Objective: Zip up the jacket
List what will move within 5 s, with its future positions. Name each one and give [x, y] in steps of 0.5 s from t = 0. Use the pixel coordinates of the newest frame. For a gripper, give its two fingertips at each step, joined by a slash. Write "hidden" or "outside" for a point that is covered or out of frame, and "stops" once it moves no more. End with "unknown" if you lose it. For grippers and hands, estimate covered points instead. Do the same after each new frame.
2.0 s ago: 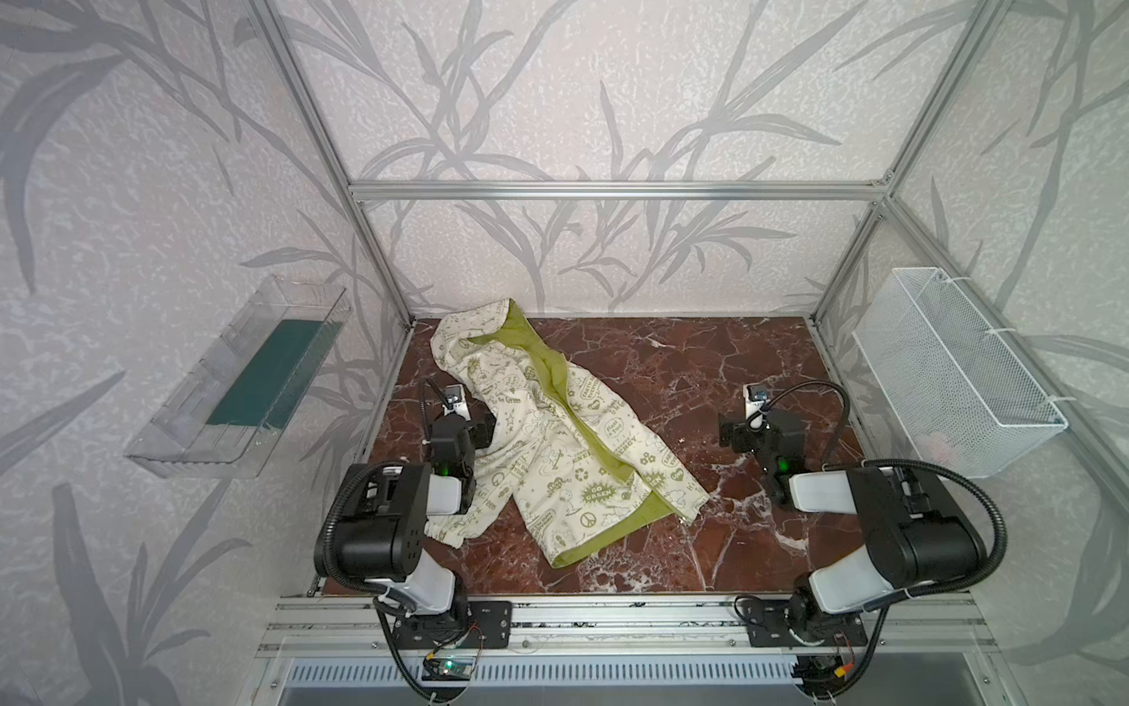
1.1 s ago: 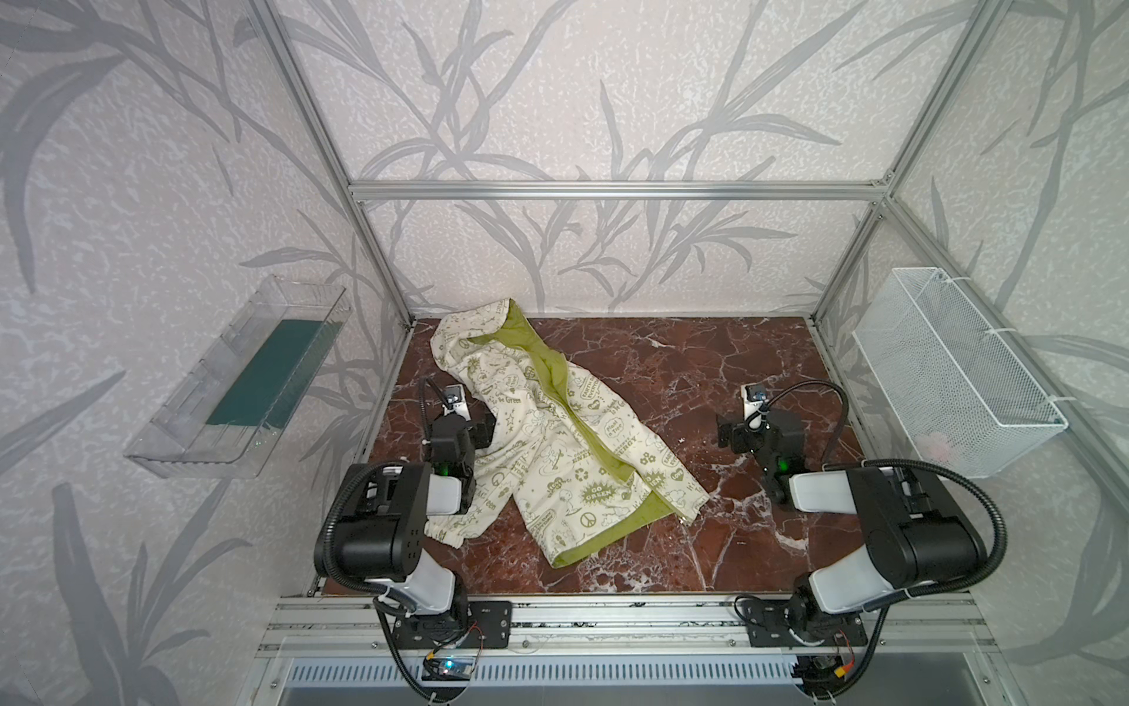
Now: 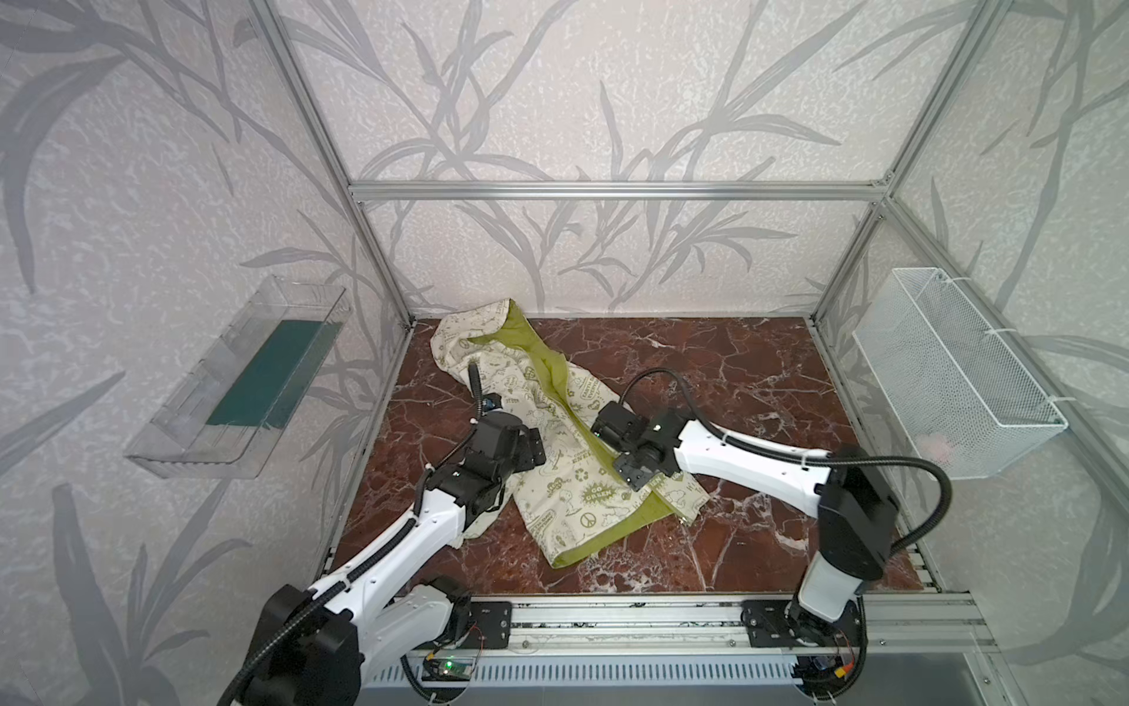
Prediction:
robot's left gripper: [497, 438]/[536, 435] [493, 463]/[533, 456] [488, 473]/[528, 464] [490, 477]/[529, 469] [519, 470]/[554, 467] [522, 475]/[556, 472] [559, 449]/[588, 453] [587, 457]/[608, 460] [593, 450]/[612, 452] [606, 446]/[621, 447] [609, 435]/[623, 433]
robot's right gripper: [633, 468]/[660, 444] [615, 486]/[631, 469] [611, 474]/[618, 467] [615, 469]/[617, 467] [604, 468]/[608, 468] [638, 452]/[639, 452] [602, 434]/[603, 434] stops

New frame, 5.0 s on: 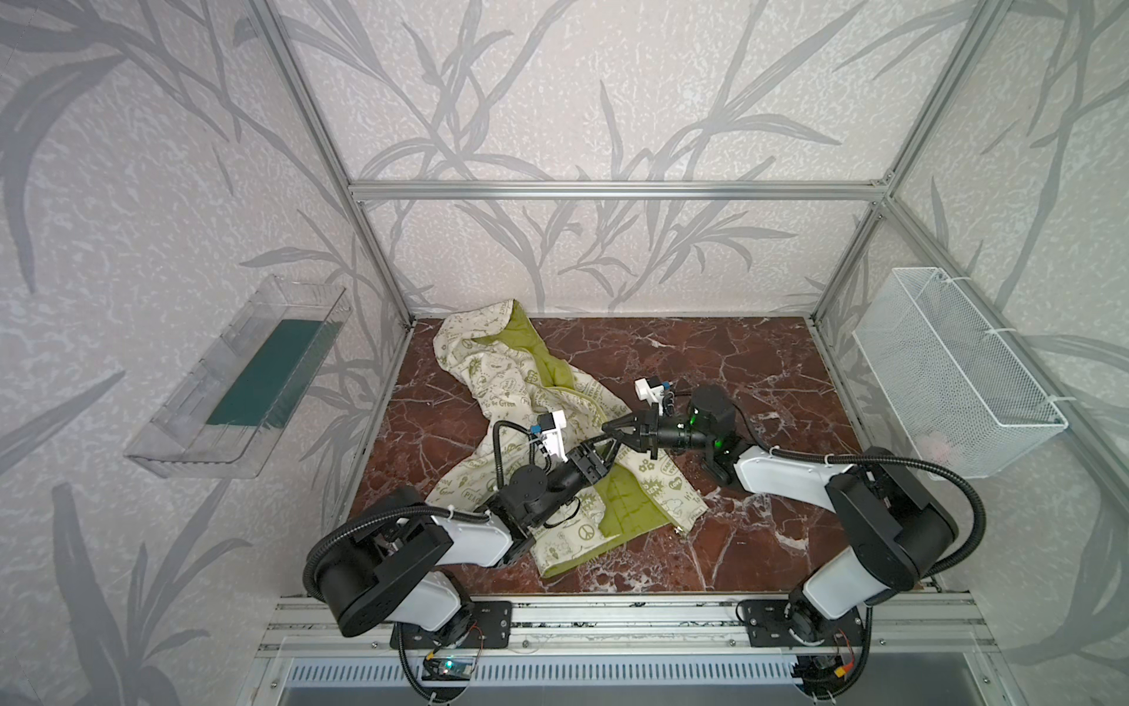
robot's left gripper: [609, 435]/[623, 433] [600, 426]/[610, 424] [594, 428]/[598, 427] [595, 427]/[596, 427] [592, 426]/[596, 424] [593, 426]/[594, 425] [586, 428]/[586, 428] [559, 444]/[559, 444] [567, 453]/[567, 453] stops
robot's right gripper: [603, 428]/[603, 429] [606, 426]/[606, 427] [609, 426]/[609, 426] [602, 419]/[602, 420] [597, 420]/[597, 421] [594, 424]/[594, 424] [607, 422]/[613, 437] [676, 519]/[698, 519] stops

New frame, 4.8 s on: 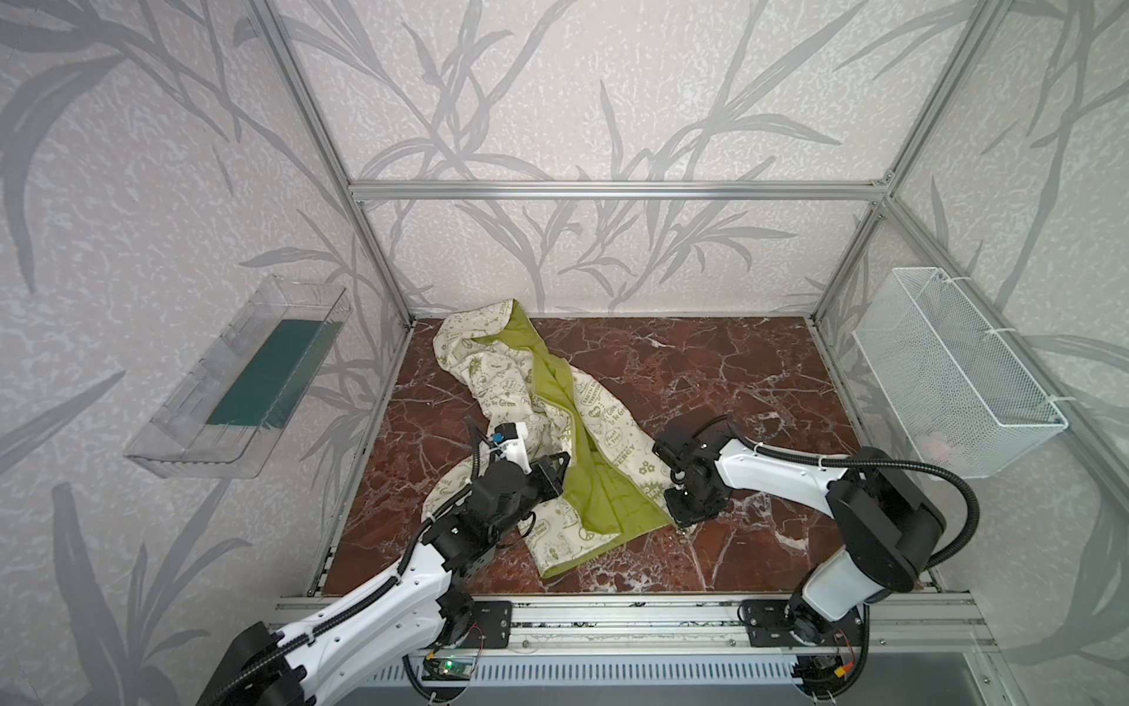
cream printed jacket with green lining: [550, 439] [550, 439] [547, 439] [540, 438] [534, 425] [534, 423] [539, 426] [541, 429] stops
robot's left gripper: [567, 453]/[567, 453] [566, 453]/[566, 453] [567, 458]/[567, 458] [572, 444]/[572, 444] [580, 408]/[580, 408] [596, 412]/[596, 412] [607, 420]/[607, 420] [610, 419]/[610, 419] [608, 414]/[608, 414] [609, 417]/[609, 417] [629, 410]/[629, 410]
robot's right gripper: [679, 525]/[692, 521] [682, 528]/[686, 527] [664, 528]/[665, 528] [638, 490]/[638, 490] [636, 432]/[636, 433] [630, 424]/[630, 424] [637, 423]/[638, 423] [642, 421]/[642, 421] [640, 422]/[640, 422] [638, 421]/[639, 421] [654, 425]/[654, 426]

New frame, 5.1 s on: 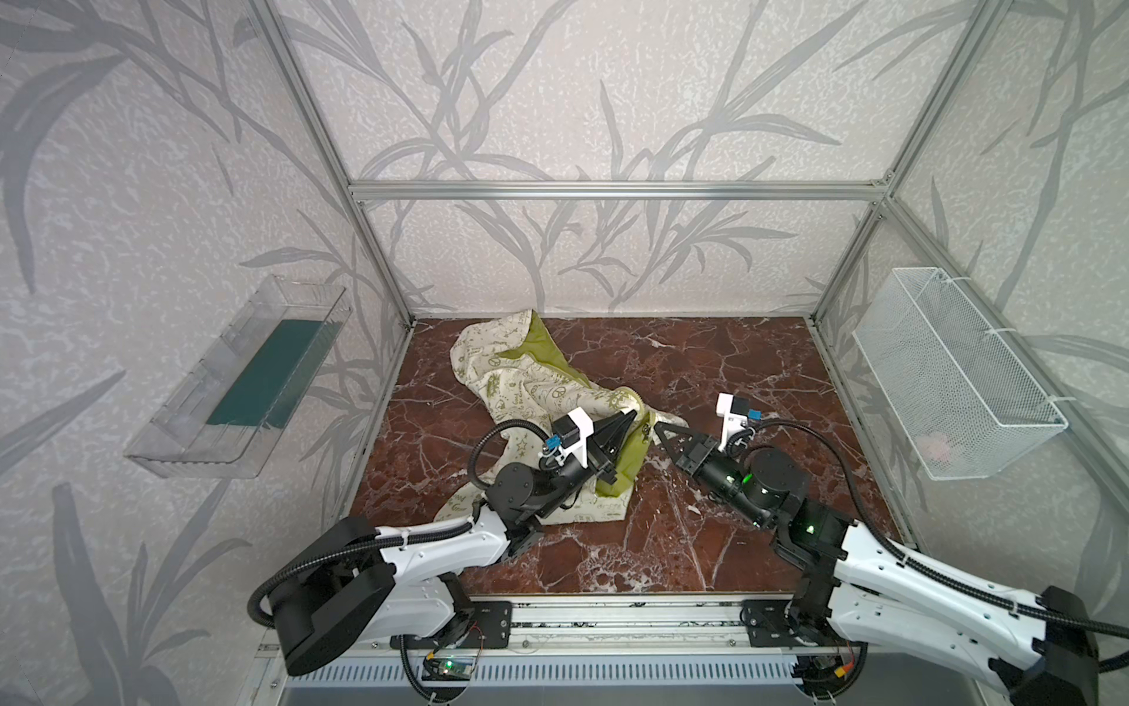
cream printed jacket with green lining: [550, 424] [558, 429] [563, 432] [563, 432] [563, 432] [563, 432] [563, 432] [563, 432] [564, 432] [565, 433] [570, 448]
robot's left gripper: [634, 410]/[634, 410] [650, 419]/[650, 419] [653, 414]/[653, 414] [655, 415]/[655, 415] [657, 416]/[657, 416] [654, 414]/[654, 414] [655, 415]/[655, 415] [656, 416]/[656, 416] [656, 415]/[656, 415] [656, 415]/[656, 415] [667, 431]/[667, 431]
robot's right gripper: [656, 425]/[657, 426] [670, 422]/[670, 423] [673, 422]/[674, 423] [673, 422]/[673, 422] [671, 420]/[671, 421] [671, 420]/[671, 420] [670, 420]/[671, 420] [671, 418]/[671, 419] [673, 414]/[673, 414] [677, 408]/[677, 409] [693, 438]/[693, 439]

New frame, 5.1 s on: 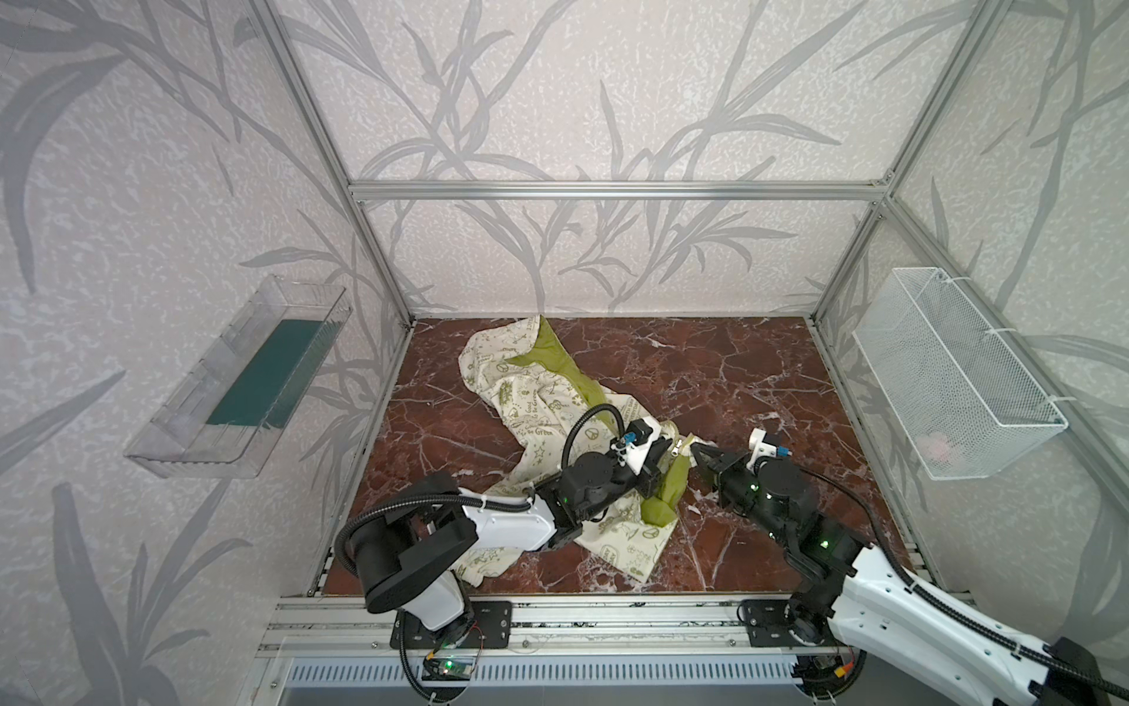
robot's right gripper: [695, 444]/[695, 445] [716, 445]/[725, 466] [691, 466]/[720, 445] [686, 495]/[705, 457] [678, 483]/[695, 451] [671, 475]/[687, 446] [676, 469]/[686, 451] [676, 473]/[688, 451] [677, 472]/[687, 453] [680, 469]/[687, 456] [683, 465]/[686, 462]

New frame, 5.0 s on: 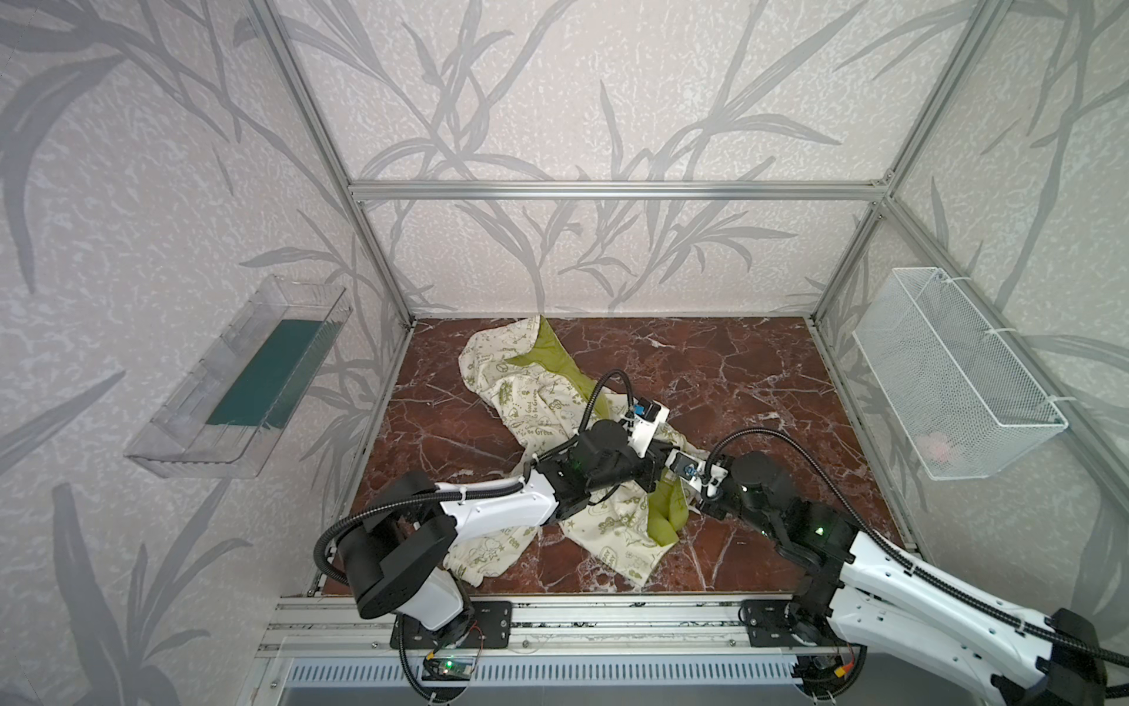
cream printed jacket with green lining: [575, 455] [575, 455] [575, 455] [574, 455] [572, 455] [584, 452] [616, 440] [653, 410] [678, 439] stops
robot's left gripper: [679, 447]/[679, 447] [679, 447]/[679, 447] [679, 447]/[679, 447] [675, 448]/[675, 448] [667, 444]/[667, 444] [640, 456]/[640, 456] [566, 359]/[566, 359] [501, 364]/[501, 364] [501, 435]/[501, 435] [464, 428]/[498, 455] [432, 404]/[479, 409]
robot's right gripper: [683, 465]/[686, 462] [687, 460]/[688, 459] [685, 460]/[687, 456] [686, 455]/[687, 454] [679, 444]/[680, 443] [682, 416]/[683, 415] [724, 324]/[726, 324] [757, 354]/[758, 354] [781, 444]/[782, 445] [772, 450]/[822, 469] [763, 424]/[813, 434]

